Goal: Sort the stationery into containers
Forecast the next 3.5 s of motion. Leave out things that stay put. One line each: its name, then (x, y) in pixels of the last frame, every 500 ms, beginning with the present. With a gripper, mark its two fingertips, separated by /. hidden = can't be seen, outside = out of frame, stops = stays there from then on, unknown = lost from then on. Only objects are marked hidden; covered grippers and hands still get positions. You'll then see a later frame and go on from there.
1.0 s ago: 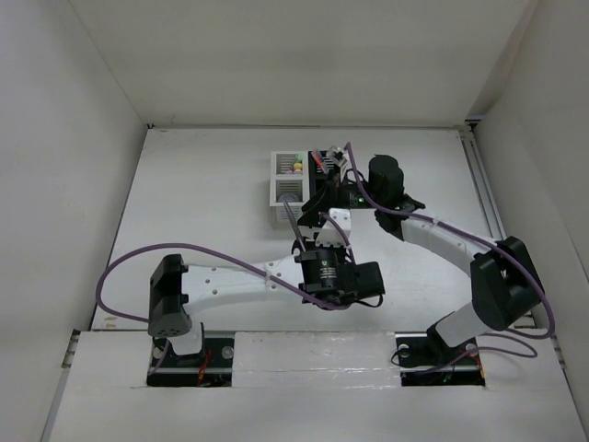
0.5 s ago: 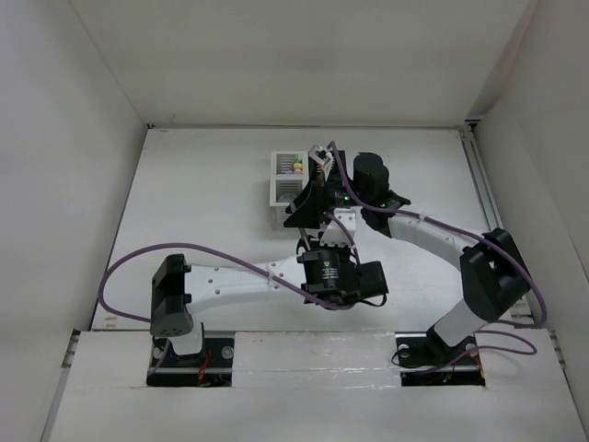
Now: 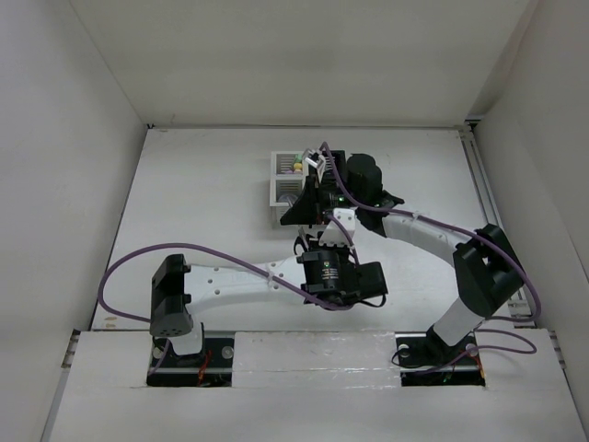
black-handled scissors: (302, 235) (300, 213) (313, 193) (332, 173) (334, 180) (336, 187) stops
robot's left gripper: (322, 249)/(323, 249) (301, 249)/(338, 252) (295, 260)/(335, 262) (271, 250)/(309, 243) (250, 245)/(288, 234) (246, 245)/(284, 234) (251, 213)/(286, 199) (168, 217)/(198, 189)
robot's right gripper: (281, 221)/(281, 221) (278, 207)/(278, 207) (309, 152)/(309, 152) (320, 157)/(320, 157) (318, 161)/(318, 161) (317, 169)/(326, 150) (350, 138)/(381, 131) (410, 196)/(447, 197)

